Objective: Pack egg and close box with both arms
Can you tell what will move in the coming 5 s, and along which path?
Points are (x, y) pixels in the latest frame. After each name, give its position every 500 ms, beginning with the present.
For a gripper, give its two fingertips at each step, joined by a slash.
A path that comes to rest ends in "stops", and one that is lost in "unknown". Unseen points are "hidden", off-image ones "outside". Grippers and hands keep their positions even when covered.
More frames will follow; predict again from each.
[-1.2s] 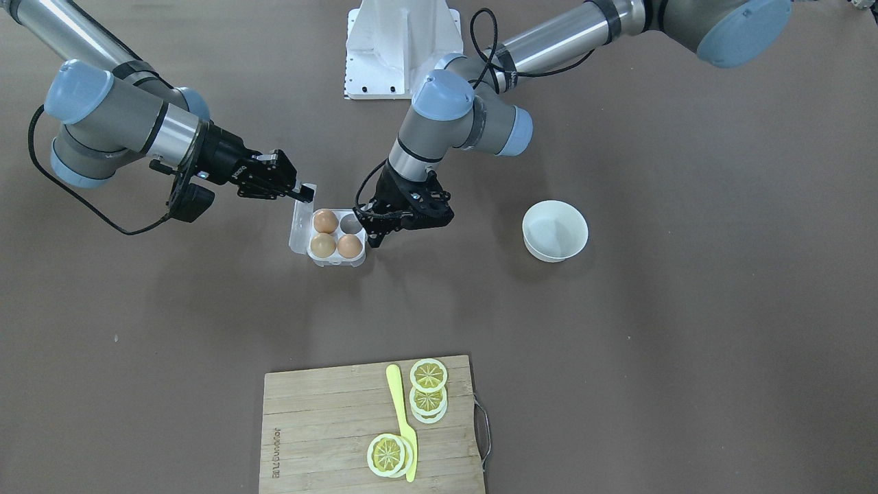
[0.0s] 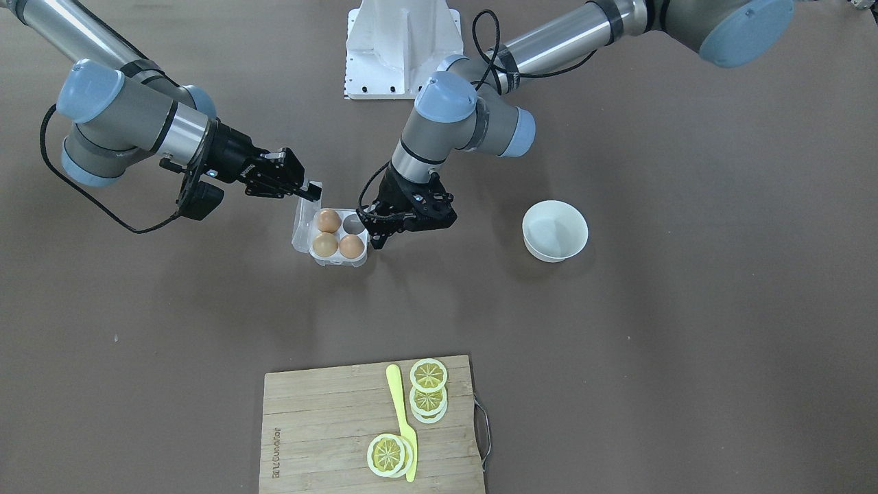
robot's left gripper: (374, 247)/(374, 247) (374, 248)/(374, 248) (375, 248)/(375, 248) (375, 249)/(375, 249) (379, 251)/(379, 251) (385, 251)/(385, 251) (400, 252)/(400, 252) (421, 247)/(421, 247) (425, 247)/(425, 247) (443, 258)/(436, 259) (553, 287)/(519, 296)
robot's right gripper: (322, 198)/(320, 199) (328, 196)/(324, 199) (333, 196)/(329, 199) (338, 195)/(334, 198) (342, 195)/(338, 198) (345, 195)/(341, 198) (352, 195)/(347, 198) (382, 191)/(372, 196) (406, 177)/(375, 193) (408, 168)/(378, 185) (378, 136)/(345, 155)

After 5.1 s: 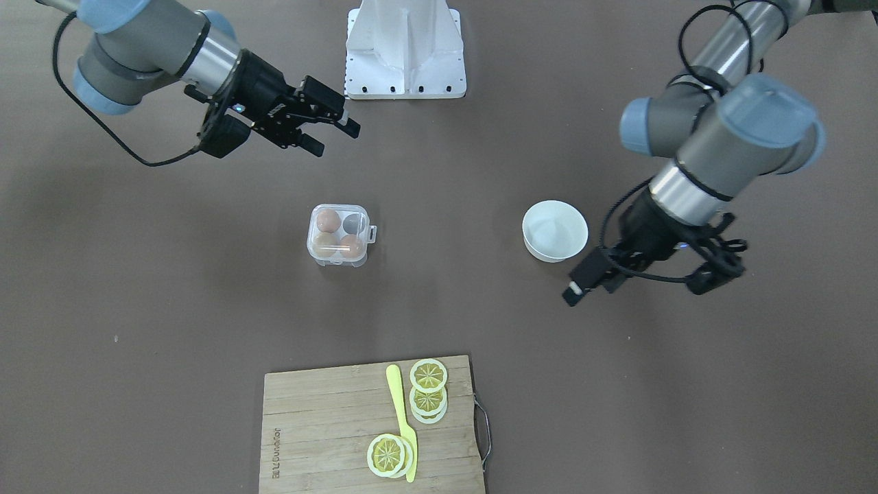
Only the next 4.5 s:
robot's left gripper: (595, 290)/(559, 301) (790, 275)/(755, 282) outside/(852, 240) outside/(872, 204) outside outside outside outside stops
robot's right gripper: (360, 136)/(327, 154) (212, 198)/(168, 209) (35, 222)/outside outside outside outside stops

